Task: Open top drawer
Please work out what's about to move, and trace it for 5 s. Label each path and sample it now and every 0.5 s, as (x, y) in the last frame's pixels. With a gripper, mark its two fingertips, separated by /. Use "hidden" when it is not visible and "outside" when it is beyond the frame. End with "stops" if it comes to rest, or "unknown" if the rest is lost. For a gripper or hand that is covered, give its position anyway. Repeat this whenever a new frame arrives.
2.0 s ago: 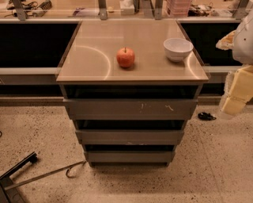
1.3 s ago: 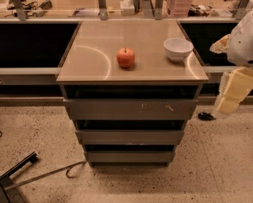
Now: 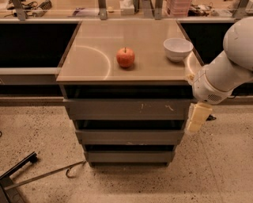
robot gripper with yellow fingers: (186, 78)/(190, 132) (178, 80)/(184, 134) (161, 84)/(170, 138) (155, 92)/(166, 142) (153, 96)/(164, 142) (157, 91)/(164, 136) (158, 91)/(163, 134) (155, 94)/(161, 136) (152, 95)/(158, 135) (149, 99)/(155, 140) (148, 104)/(156, 151)

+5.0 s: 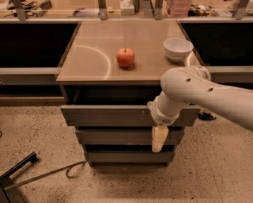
grey top drawer: (131, 109) (131, 109) (131, 109) (131, 109) (131, 111) (131, 113) (131, 113) (131, 114) (131, 115) (131, 116) (131, 117)
robot gripper with yellow fingers: (148, 104)/(156, 151) (147, 104)/(155, 149) (146, 103)/(154, 146) (146, 104)/(153, 146) (146, 107)/(153, 150) (146, 110)/(153, 153) (145, 111)/(153, 154) (145, 113)/(153, 158) (145, 115)/(153, 159) (147, 119)/(154, 166) (150, 121)/(156, 171)

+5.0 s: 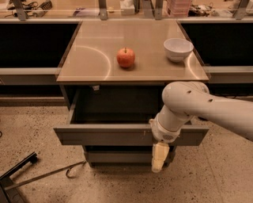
grey top drawer: (131, 117) (131, 118) (131, 119) (131, 121) (131, 123) (131, 123) (131, 125) stops
robot gripper with yellow fingers: (150, 121)/(156, 171) (151, 123)/(157, 174) (152, 125)/(158, 176) (153, 128)/(159, 180) (154, 132)/(159, 186) (154, 133)/(159, 188) (154, 136)/(160, 192) (154, 137)/(160, 194) (155, 140)/(161, 199) stops

